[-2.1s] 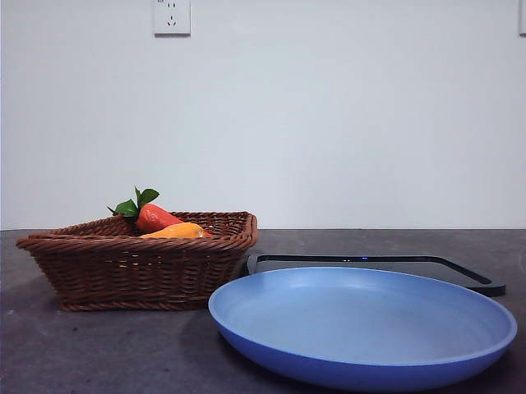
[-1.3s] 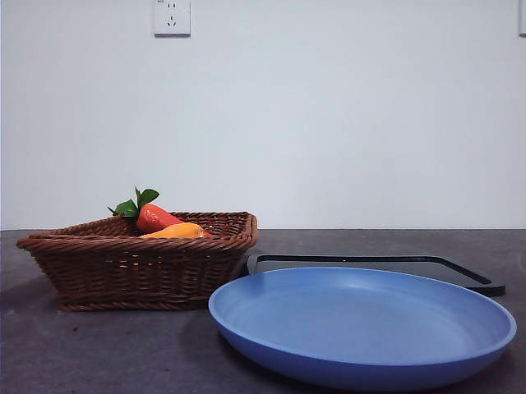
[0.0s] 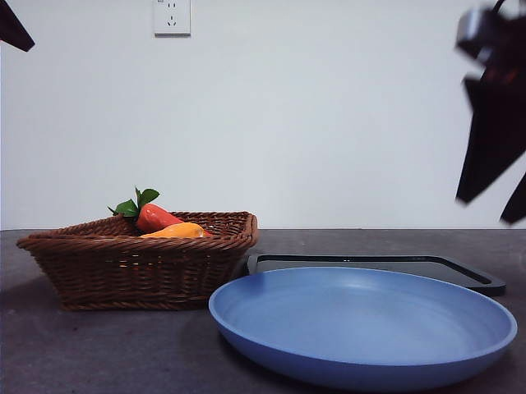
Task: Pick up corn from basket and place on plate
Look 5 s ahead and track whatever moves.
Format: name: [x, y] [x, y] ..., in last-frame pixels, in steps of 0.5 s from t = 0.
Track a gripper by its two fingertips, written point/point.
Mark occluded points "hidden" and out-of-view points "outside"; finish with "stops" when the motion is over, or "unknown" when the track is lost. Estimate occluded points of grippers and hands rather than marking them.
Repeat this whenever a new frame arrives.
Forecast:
blue plate: [362, 327] [361, 327] [380, 291] [425, 199] [441, 149] [441, 148] [406, 184] [352, 197] [350, 194] [355, 193] [369, 219]
orange corn cob: [171, 239] [171, 239] [171, 239] [171, 239] [171, 239] [170, 240] [196, 136] [307, 129] [343, 171] [386, 185] [391, 214]
left gripper: [33, 44]/[28, 50] [36, 45]/[31, 51] [74, 74]/[51, 88] [156, 154]/[105, 174] [196, 216]/[148, 221] [190, 243]/[145, 239] [230, 142]/[177, 138] [353, 129]/[319, 152] [375, 151]/[338, 178] [382, 109]/[337, 147] [382, 67]/[337, 112]
right gripper: [461, 201]/[505, 222] [441, 293]/[472, 304] [471, 268]/[481, 273] [510, 199]/[521, 205] outside outside [494, 167]/[503, 175] [438, 202]/[445, 207] [435, 193]/[442, 199] [443, 189]/[450, 196] [444, 217]/[450, 223]

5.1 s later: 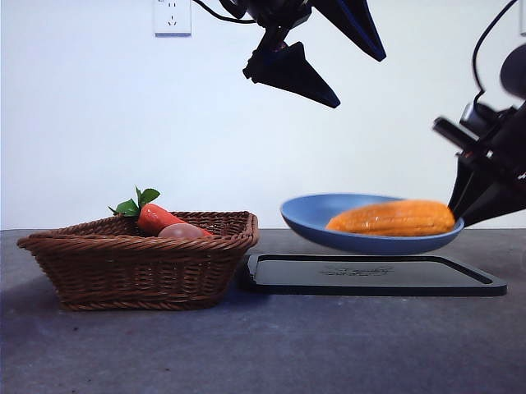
blue plate: [372, 224] [364, 259] stops
orange corn cob: [392, 220] [383, 250] stops
left gripper: [382, 58]/[337, 105] [381, 59]/[335, 107] [371, 63]/[326, 109] [334, 85]/[313, 107] [319, 95]/[312, 102] [298, 66]/[293, 71] outside outside outside outside outside
right gripper: [445, 222]/[450, 229] [439, 256]/[446, 263] [447, 188]/[471, 203] [464, 98]/[480, 108] [465, 56]/[474, 63] [443, 39]/[450, 45] [420, 10]/[426, 16] outside outside outside outside

